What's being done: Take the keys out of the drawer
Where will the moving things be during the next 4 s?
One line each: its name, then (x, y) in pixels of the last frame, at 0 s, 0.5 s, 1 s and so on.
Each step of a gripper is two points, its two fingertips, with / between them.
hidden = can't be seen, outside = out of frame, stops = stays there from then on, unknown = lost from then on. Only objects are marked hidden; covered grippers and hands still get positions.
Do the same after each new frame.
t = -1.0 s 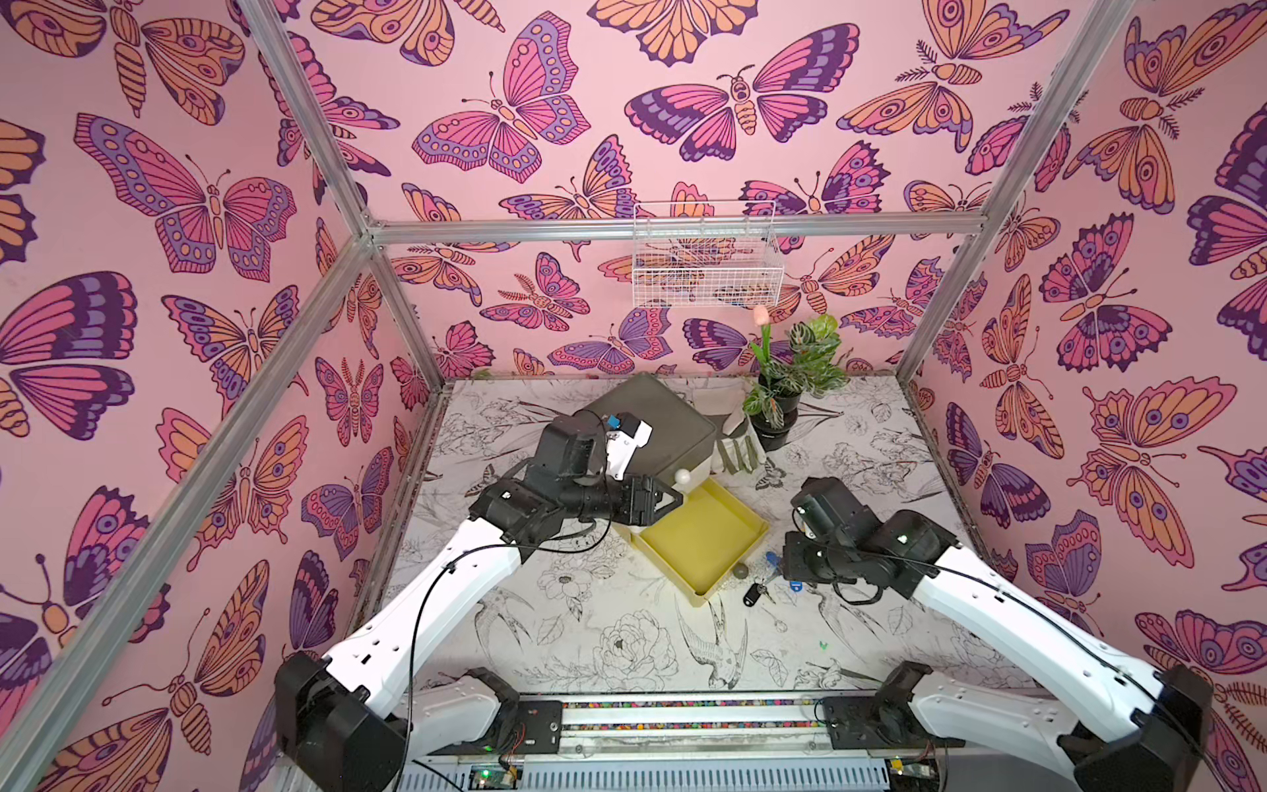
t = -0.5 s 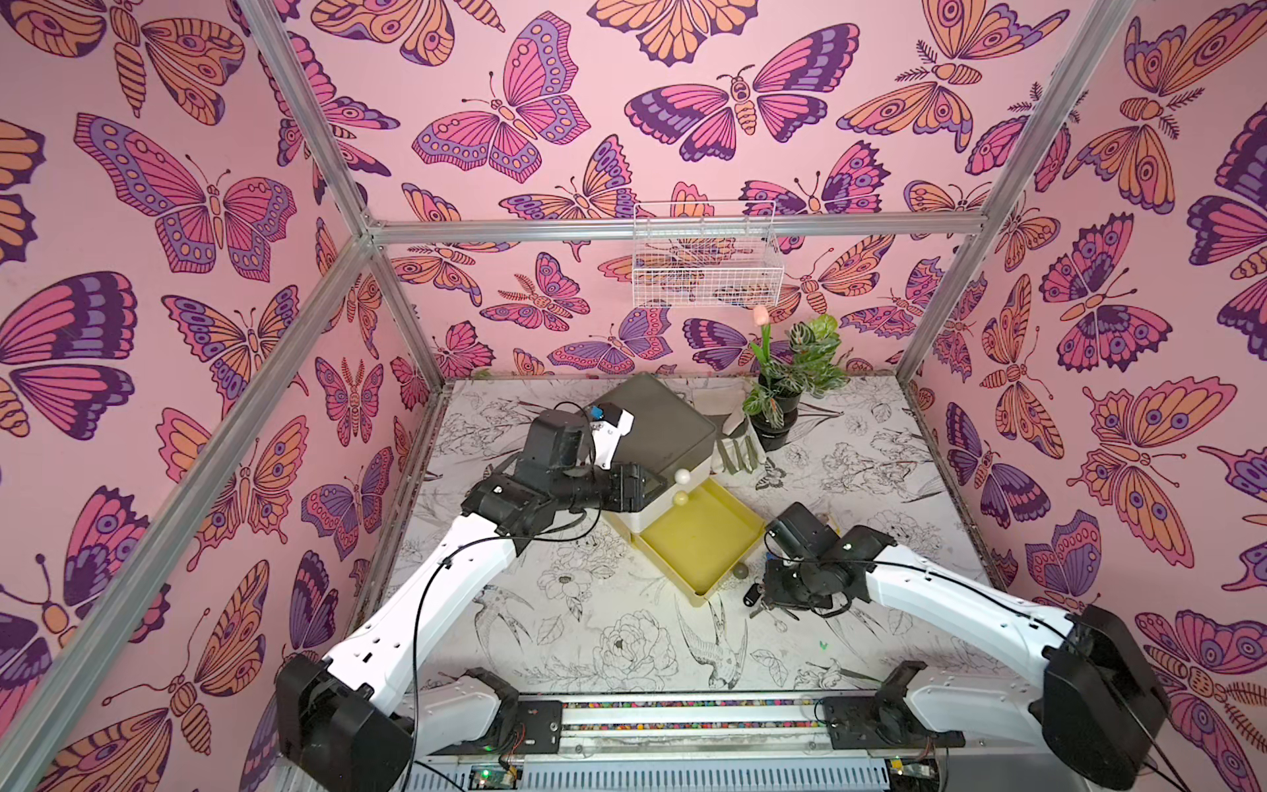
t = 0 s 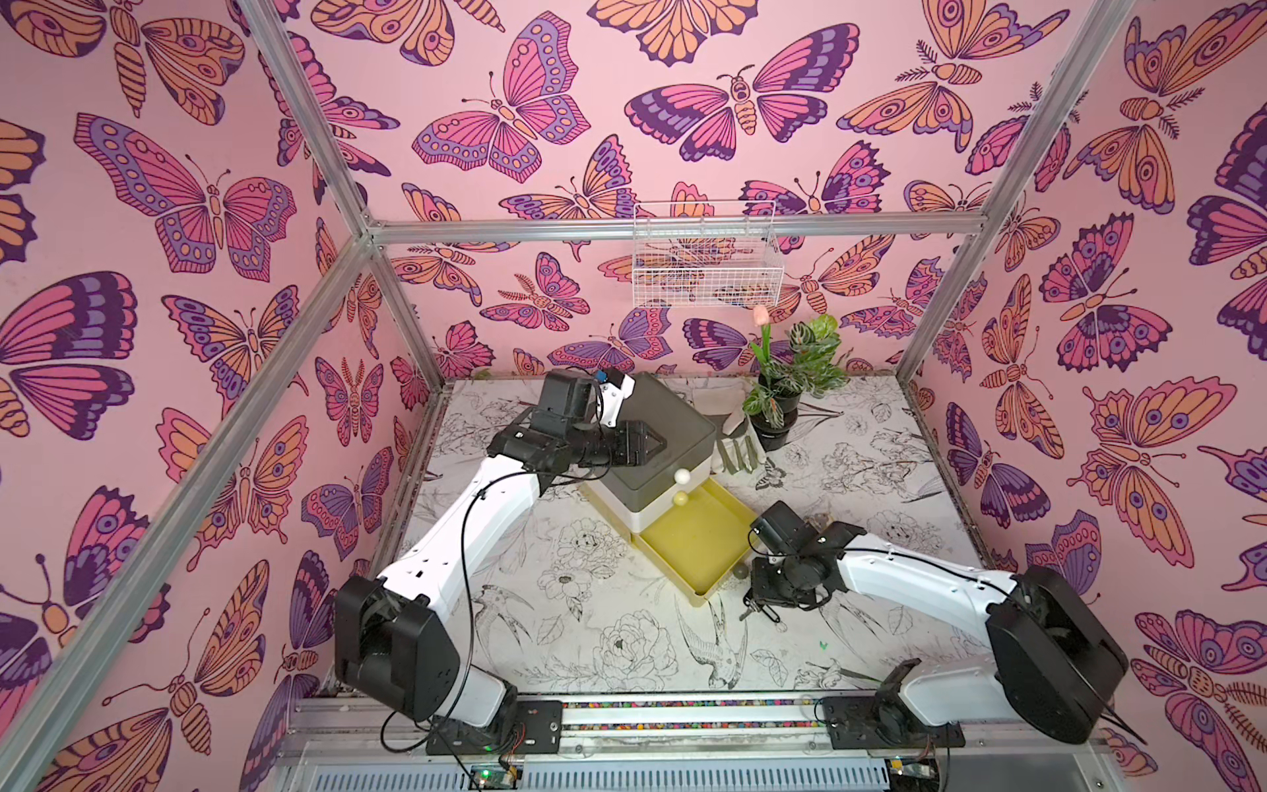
yellow drawer: (699, 539) (694, 535) (668, 514) (646, 496) stops
robot's left gripper: (644, 446)/(666, 444) (646, 449)/(668, 448) (645, 450)/(666, 448) (640, 448)/(660, 447) (618, 437)/(641, 436) (506, 507)/(553, 504) (481, 507)/(531, 499) (490, 506)/(537, 500) (492, 489)/(539, 485)
robot's right gripper: (757, 596)/(765, 597) (748, 580)/(760, 582) (719, 546)/(730, 548) (685, 507)/(699, 511) (712, 504)/(727, 509) (848, 495)/(872, 506) (860, 490)/(886, 498) (856, 482)/(882, 488) (840, 474)/(882, 481)

